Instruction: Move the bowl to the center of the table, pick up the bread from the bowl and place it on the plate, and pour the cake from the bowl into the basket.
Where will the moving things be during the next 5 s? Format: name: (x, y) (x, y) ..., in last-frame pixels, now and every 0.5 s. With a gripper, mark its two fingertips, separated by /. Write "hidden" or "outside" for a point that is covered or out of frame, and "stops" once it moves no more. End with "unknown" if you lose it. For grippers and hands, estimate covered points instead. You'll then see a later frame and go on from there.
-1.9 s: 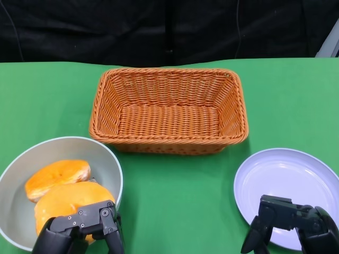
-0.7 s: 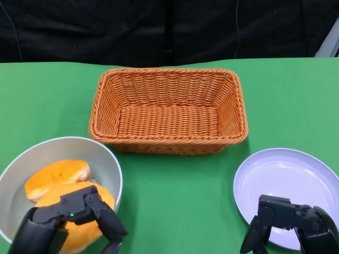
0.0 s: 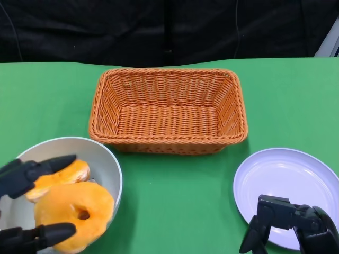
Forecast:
pale green bowl: (59, 194) (59, 194) (59, 194) (59, 194) (61, 194) (76, 193) (109, 194) (137, 195) (157, 196) (172, 197) (181, 196)
smooth orange ring bread: (75, 217) (75, 217) (75, 217) (75, 217) (77, 217) (91, 218) (122, 221) (148, 222) (169, 223) (186, 222) (196, 220)
orange and white striped ring bread: (58, 180) (58, 180) (58, 180) (58, 180) (60, 180) (77, 178) (109, 178) (137, 178) (156, 178) (170, 179) (179, 179)
yellow cake slice: hidden hidden hidden hidden hidden hidden hidden hidden hidden (151, 224) (161, 224)
chocolate cake slice: hidden hidden hidden hidden hidden (108, 188) (136, 191) (162, 193) (180, 195) (191, 196) hidden
left gripper: (75, 229)/(76, 157) (40, 214)/(22, 137) (18, 196)/(2, 158) (12, 191)/(0, 184) (20, 187)/(6, 190) (37, 175)/(25, 182) (62, 170)/(56, 178) (89, 164)/(85, 172) (108, 163)/(106, 170) (123, 163)/(121, 169) (134, 163)/(131, 169)
right gripper: (256, 251)/(241, 252) (257, 251)/(241, 252) (257, 251)/(242, 252) (258, 251)/(243, 252) (260, 251)/(244, 252) (262, 250)/(246, 251) (262, 250)/(246, 251) (248, 230)/(227, 207) (223, 237)/(203, 185) (206, 247)/(185, 183) (201, 252)/(174, 198)

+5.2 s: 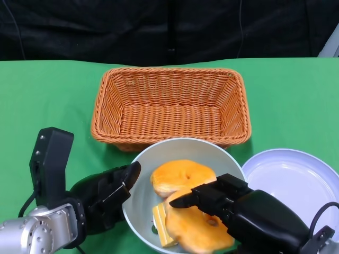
pale green bowl: (185, 196) (188, 201) (192, 206) (195, 211) stops
smooth orange ring bread: (201, 220) (209, 214) (218, 209) (227, 204) (254, 187) (281, 170) (306, 174) (302, 190) (291, 210) (284, 222) (284, 222)
orange and white striped ring bread: (183, 179) (186, 185) (189, 191) (191, 197) stops
yellow cake slice: (164, 224) (167, 229) (169, 234) (171, 238) stops
left gripper: (138, 163)/(135, 169) (133, 172)/(129, 170) (128, 182)/(123, 171) (123, 191)/(118, 173) (123, 197)/(118, 169) (122, 204)/(118, 165) (127, 214)/(125, 161) (130, 217)/(128, 161) (132, 218)/(130, 161) (133, 218)/(131, 161) (134, 219)/(132, 162)
right gripper: (199, 253)/(170, 204) (207, 243)/(182, 204) (215, 233)/(193, 204) (222, 222)/(204, 205) (248, 206)/(231, 187) (274, 189)/(258, 168) (300, 188)/(282, 170) (290, 192)/(275, 155) (270, 197)/(261, 136) (243, 206)/(233, 127) (213, 219)/(195, 140)

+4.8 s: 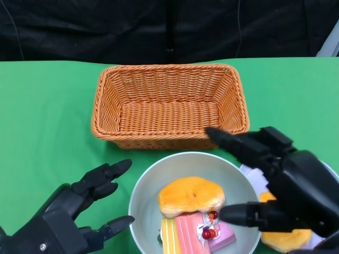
orange and white striped ring bread: (191, 197) (191, 197) (191, 197) (193, 195) (194, 192) (204, 187) (246, 171) (287, 155) (300, 163) (295, 188) (293, 187)
yellow cake slice: (171, 238) (171, 238) (171, 238) (168, 235) (165, 232) (163, 229) stops
salmon pink cake slice: (193, 235) (193, 235) (193, 235) (189, 232) (185, 229) (182, 226) stops
magenta cake slice: (220, 236) (220, 236) (220, 236) (217, 236) (214, 236) stops
left gripper: (134, 219)/(131, 161) (135, 221)/(132, 164) (136, 220)/(132, 164) (137, 220)/(133, 164) (137, 220)/(133, 164) (137, 220)/(133, 164) (136, 222)/(132, 165) (134, 223)/(130, 166) (133, 224)/(130, 167) stops
right gripper: (220, 213)/(206, 130) (202, 229)/(179, 157) (198, 227)/(177, 165) (200, 214)/(180, 170) (202, 200)/(183, 175) (212, 187)/(193, 176) (255, 173)/(237, 160) (298, 160)/(280, 144) (311, 169)/(289, 140) (302, 192)/(276, 145) (301, 189)/(281, 133)

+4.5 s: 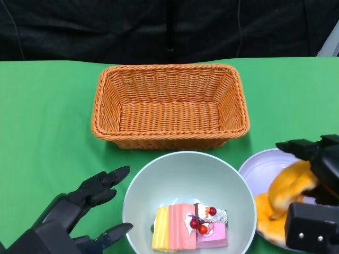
smooth orange ring bread: (283, 221) (282, 225) (281, 228) (281, 229) (282, 226) (282, 223) (281, 227) stops
orange and white striped ring bread: (295, 188) (293, 187) (292, 186) (290, 183) (287, 180) (284, 177) (271, 166) (272, 168) stops
lavender plate: (291, 199) (288, 201) (286, 203) (285, 205) stops
left gripper: (132, 225)/(129, 168) (132, 225)/(129, 167) (132, 224)/(128, 166) (132, 223)/(128, 165) (132, 224)/(129, 165) (133, 224)/(130, 165) (134, 225)/(131, 166) (130, 225)/(132, 159) (107, 236)/(131, 168) (108, 244)/(151, 195) (135, 238)/(175, 228)
right gripper: (302, 192)/(276, 145) (301, 189)/(281, 133) (299, 185)/(287, 121) (298, 183)/(290, 120) (296, 183)/(288, 134) (293, 183)/(287, 148) (290, 181)/(279, 130) (283, 175)/(278, 109) (272, 187)/(269, 116) (268, 194)/(267, 121) (266, 196)/(266, 121)

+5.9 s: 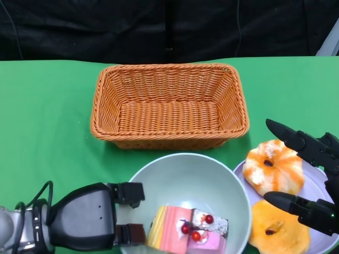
pale green bowl: (184, 215) (181, 203) (178, 190) (177, 168) (179, 134) (183, 105) (186, 79) (180, 62) (173, 65) (165, 73) (162, 84)
yellow cake slice: (158, 229) (158, 219) (157, 210) (159, 192) (160, 154) hidden hidden hidden hidden hidden hidden
salmon pink cake slice: (176, 230) (175, 216) (173, 203) (174, 180) (171, 138) (164, 98) hidden hidden hidden hidden hidden
magenta cake slice: (206, 244) (206, 228) (206, 212) (208, 186) (206, 141) hidden hidden hidden hidden hidden hidden
chocolate cake slice: (210, 223) (207, 207) (204, 190) (203, 164) (197, 126) hidden hidden hidden hidden hidden (202, 101)
left gripper: (130, 241)/(147, 235) (130, 234)/(143, 230) (130, 227)/(140, 225) (132, 214)/(141, 209) (141, 190)/(148, 167) (156, 154)/(154, 111) (166, 112)/(156, 77) (156, 73)/(144, 63) (144, 69)/(135, 66) (133, 74)/(128, 72) (127, 86)/(124, 82)
right gripper: (264, 196)/(266, 121) (274, 195)/(267, 149) (284, 195)/(268, 177) (293, 200)/(273, 203) (298, 210)/(280, 219) (295, 214)/(277, 223) (290, 219)/(271, 228) (286, 223)/(267, 232) stops

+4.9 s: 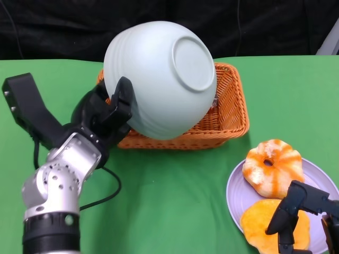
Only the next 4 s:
pale green bowl: (159, 79) (170, 102) (181, 125) (171, 168) (157, 192) (147, 201) stops
left gripper: (124, 78)/(122, 77) (136, 120)/(134, 102) (148, 162)/(146, 127) (133, 220)/(151, 195) (123, 242)/(143, 234) (121, 253)/(149, 246) (125, 241)/(176, 205) (142, 194)/(162, 182) (124, 214)/(142, 214)
right gripper: (285, 223)/(267, 233) (285, 223)/(267, 233) (285, 223)/(267, 233) (286, 224)/(268, 234) (286, 226)/(269, 236) (285, 225)/(267, 235) (279, 222)/(262, 231) (269, 220)/(251, 228) (252, 222)/(232, 231)

